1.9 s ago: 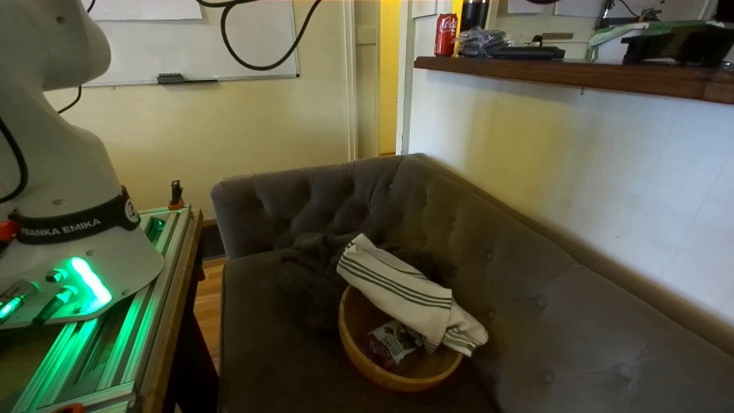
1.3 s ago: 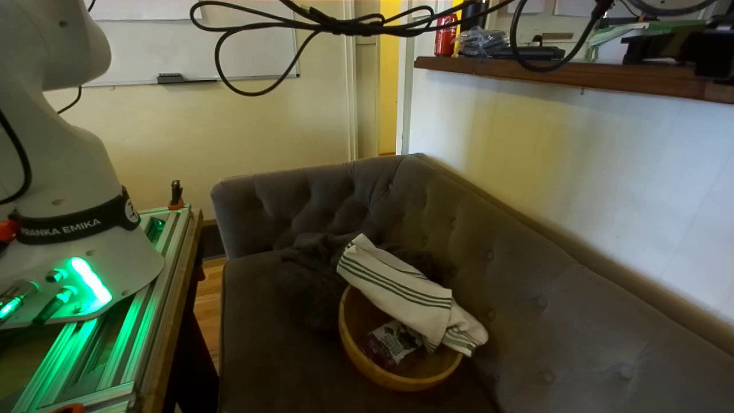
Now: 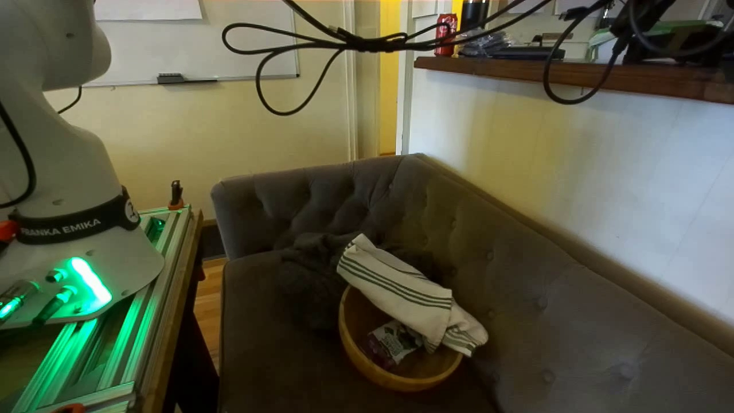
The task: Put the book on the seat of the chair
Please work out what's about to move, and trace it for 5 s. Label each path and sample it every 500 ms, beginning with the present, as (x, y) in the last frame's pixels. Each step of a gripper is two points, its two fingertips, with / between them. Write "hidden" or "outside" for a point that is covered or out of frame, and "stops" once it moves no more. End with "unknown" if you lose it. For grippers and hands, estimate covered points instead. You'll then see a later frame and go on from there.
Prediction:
black robot gripper: outside outside outside outside (729, 106)/(720, 67) (713, 76)/(706, 40) outside outside (728, 81)/(725, 44) (723, 83)/(718, 47) (718, 85)/(713, 50)

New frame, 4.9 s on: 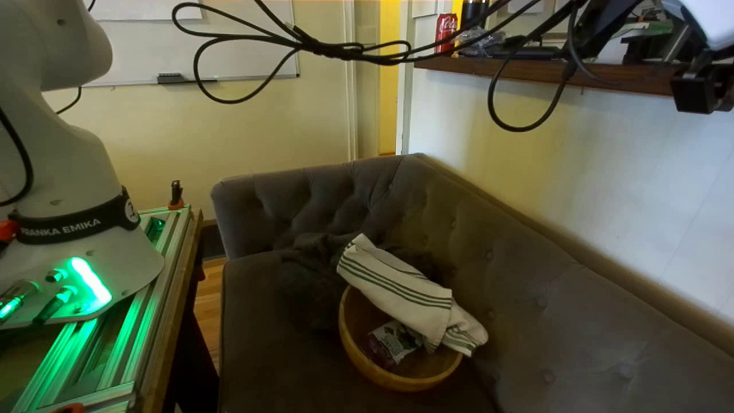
white paperback book: (725, 61) (726, 56) (726, 52) (727, 48) hidden hidden hidden (487, 13) (435, 76) (429, 88) (410, 100)
black robot gripper: (718, 85)/(713, 50) outside outside outside outside outside outside outside (443, 61)/(436, 55) (444, 65)/(437, 59) (425, 79)/(418, 75)

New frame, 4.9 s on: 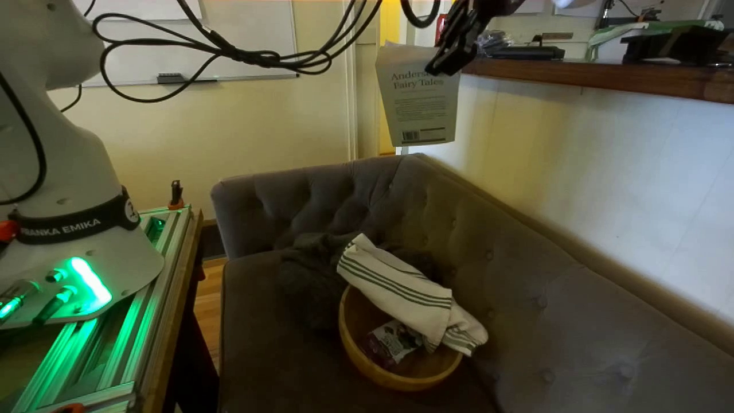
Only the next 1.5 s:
white paperback book: (419, 94) (387, 115) (357, 156) (335, 215)
black robot gripper: (434, 73)/(427, 69) (401, 95)/(395, 90) (379, 108)/(374, 101) (376, 108)/(369, 98)

